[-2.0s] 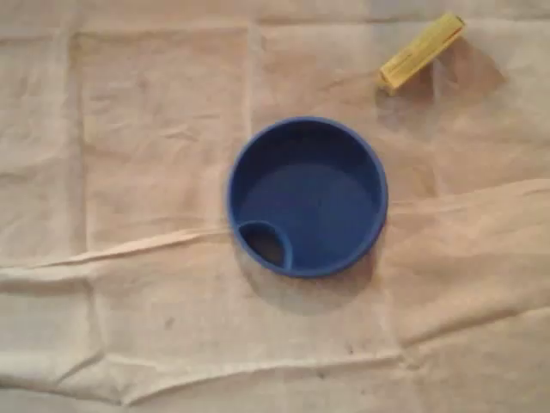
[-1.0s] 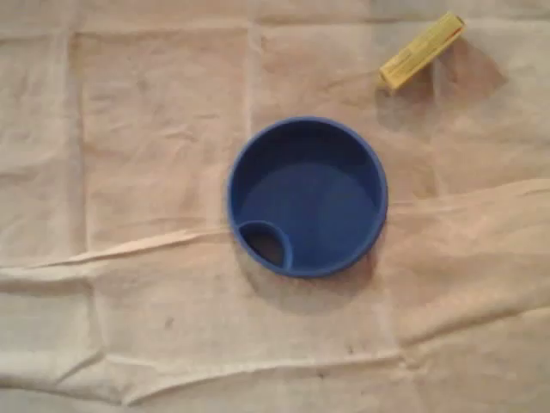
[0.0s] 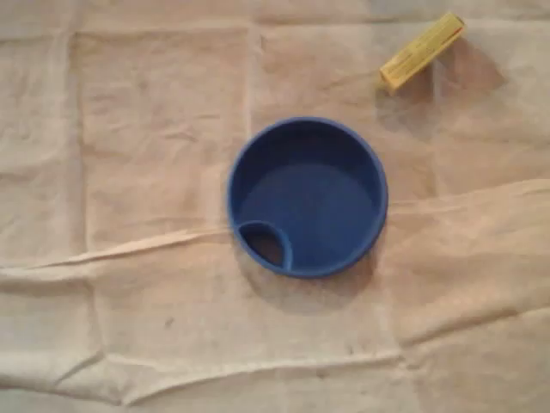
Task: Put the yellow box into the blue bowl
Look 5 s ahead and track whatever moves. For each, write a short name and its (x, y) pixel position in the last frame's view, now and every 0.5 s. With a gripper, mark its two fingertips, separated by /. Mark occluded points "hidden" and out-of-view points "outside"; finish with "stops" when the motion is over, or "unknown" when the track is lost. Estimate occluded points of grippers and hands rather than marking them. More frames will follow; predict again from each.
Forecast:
black robot gripper: outside outside outside outside outside (441, 3)/(490, 42) (427, 12)/(477, 44) (425, 18)/(476, 50) (426, 19)/(478, 50) (429, 19)/(484, 50) (429, 19)/(471, 44)

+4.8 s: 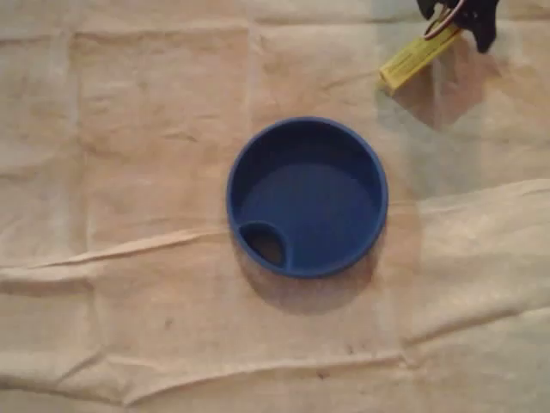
yellow box: (422, 53) (415, 53) (412, 53) (421, 50) (436, 58) (391, 126) (347, 171) (305, 173) (297, 182) (321, 182) (327, 181)
black robot gripper: (429, 20)/(483, 52) (429, 18)/(453, 34) (428, 18)/(450, 33) (437, 10)/(460, 26) (449, 14)/(474, 31) (417, 85)/(438, 108) (381, 134)/(398, 160) (341, 143)/(353, 168) (334, 154)/(343, 179) (333, 157)/(353, 199) (331, 154)/(346, 182)

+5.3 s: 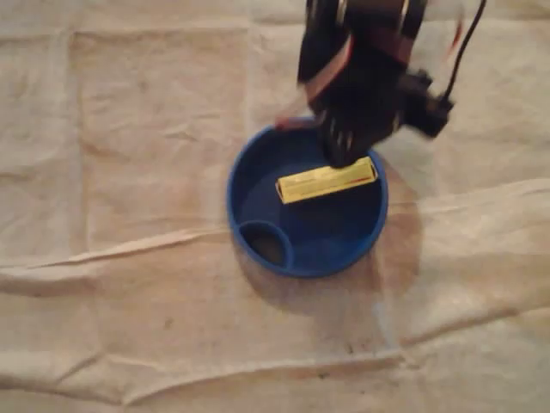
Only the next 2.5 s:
black robot gripper: (330, 151)/(339, 166) (404, 60)/(414, 71) outside outside outside outside

